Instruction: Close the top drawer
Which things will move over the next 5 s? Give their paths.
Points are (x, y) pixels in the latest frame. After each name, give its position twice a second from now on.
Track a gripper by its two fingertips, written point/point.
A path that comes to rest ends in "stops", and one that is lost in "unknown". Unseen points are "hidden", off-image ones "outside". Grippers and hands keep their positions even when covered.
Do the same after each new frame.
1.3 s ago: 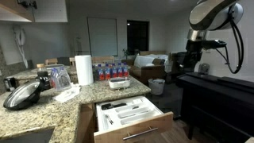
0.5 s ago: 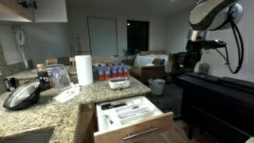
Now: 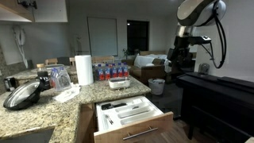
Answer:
gripper: (180, 64)/(171, 67) (173, 61)/(163, 63) (171, 61)/(160, 64) (161, 66)/(152, 69) (151, 70)/(142, 73) (149, 71)/(140, 74) (149, 74)/(140, 77) (153, 90)/(142, 92) (156, 100)/(144, 102) (153, 108)/(142, 110) (150, 113)/(138, 115)

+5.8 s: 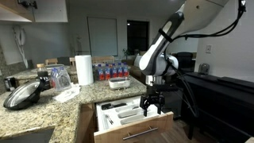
wooden drawer with metal handle: (131, 120) (131, 120) (131, 120) (129, 119) (127, 117) (126, 116) (124, 114) (123, 112) (122, 111) (121, 109) (120, 108)
gripper: (159, 114)/(146, 116) (163, 119)/(150, 122) (157, 123)/(145, 127) (150, 125)/(138, 130) (144, 121)/(133, 126) (140, 118)/(129, 123) (136, 114)/(124, 117) (133, 111)/(122, 113) (132, 109)/(121, 111) (131, 106)/(120, 108) (130, 102)/(120, 104)

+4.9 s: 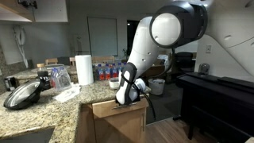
gripper: (130, 103)/(120, 105) (129, 101)/(119, 104) (126, 99)/(116, 102) (125, 104)/(114, 107) (127, 107)/(116, 109) (127, 108)/(116, 110) (127, 107)/(116, 110) (125, 107)/(115, 111) (123, 107)/(113, 112) (128, 109)/(117, 114) (141, 111)/(130, 116)

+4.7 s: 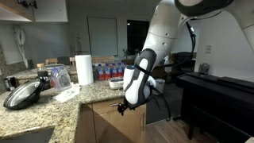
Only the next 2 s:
gripper: (133, 110)/(123, 115) (150, 108)/(140, 113) (160, 102)/(150, 108) (160, 98)/(150, 104) (159, 98)/(149, 103)

